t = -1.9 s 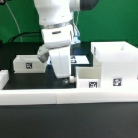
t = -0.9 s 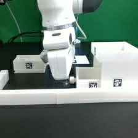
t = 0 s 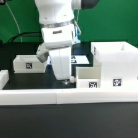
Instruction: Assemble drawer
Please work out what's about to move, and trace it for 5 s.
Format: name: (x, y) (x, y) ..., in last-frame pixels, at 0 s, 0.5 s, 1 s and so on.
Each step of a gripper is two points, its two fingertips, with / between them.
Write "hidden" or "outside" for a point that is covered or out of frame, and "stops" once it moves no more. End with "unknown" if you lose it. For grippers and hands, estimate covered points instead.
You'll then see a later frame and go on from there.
white drawer with knob: (91, 80) (91, 80) (93, 80) (98, 80) (101, 80) (102, 80) (103, 80) (107, 80) (109, 80) stops
gripper: (66, 84)/(66, 73) (69, 85)/(67, 74) (72, 85)/(70, 74) (83, 84)/(80, 73) (80, 84)/(77, 74) (71, 83)/(69, 72) (79, 83)/(76, 72) (80, 83)/(77, 72) (84, 85)/(81, 74) (78, 85)/(76, 74) (66, 78)/(67, 69)

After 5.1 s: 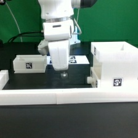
gripper: (64, 76)/(65, 67) (62, 75)/(63, 67) (43, 65)/(54, 59) (40, 63)/(56, 58) (34, 59)/(54, 56) (34, 54)/(54, 52) (35, 55)/(55, 53) (40, 60)/(59, 58) (41, 61)/(59, 59) (41, 63)/(59, 62) (36, 65)/(54, 64)

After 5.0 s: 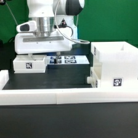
white drawer with knob: (30, 64) (30, 64) (30, 64) (37, 61) (46, 57) (56, 55) (63, 57) (64, 59) (67, 62) (70, 63) (73, 64)
gripper: (36, 65)/(54, 64) (37, 65)/(50, 64) (43, 64)/(44, 64) (46, 63)/(47, 63) (54, 55)/(56, 55) (73, 54)/(75, 54) (76, 55)/(77, 54) (68, 58)/(69, 57) (65, 60)/(65, 60) (64, 61)/(64, 60) (66, 62)/(66, 61)

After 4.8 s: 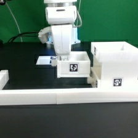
white drawer with knob: (73, 64) (74, 64) (79, 64) (78, 65) (85, 66) (86, 66) (89, 66) (92, 66) stops
gripper: (65, 62)/(65, 62) (66, 62)/(66, 62) (69, 62)/(69, 62) (69, 63)/(69, 62) (73, 64)/(73, 63) (74, 64)/(74, 63) (81, 64)/(81, 63) (80, 64)/(78, 60) (76, 53)/(73, 48) (67, 53)/(64, 48) (55, 63)/(52, 57)

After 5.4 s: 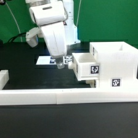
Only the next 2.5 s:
white drawer with knob: (92, 66) (96, 66) (100, 66) (104, 66) (108, 66) (111, 66)
gripper: (60, 66)/(57, 59) (70, 67)/(67, 59) (71, 67)/(69, 59) (79, 70)/(76, 62) (86, 71)/(82, 63) (85, 72)/(82, 63)

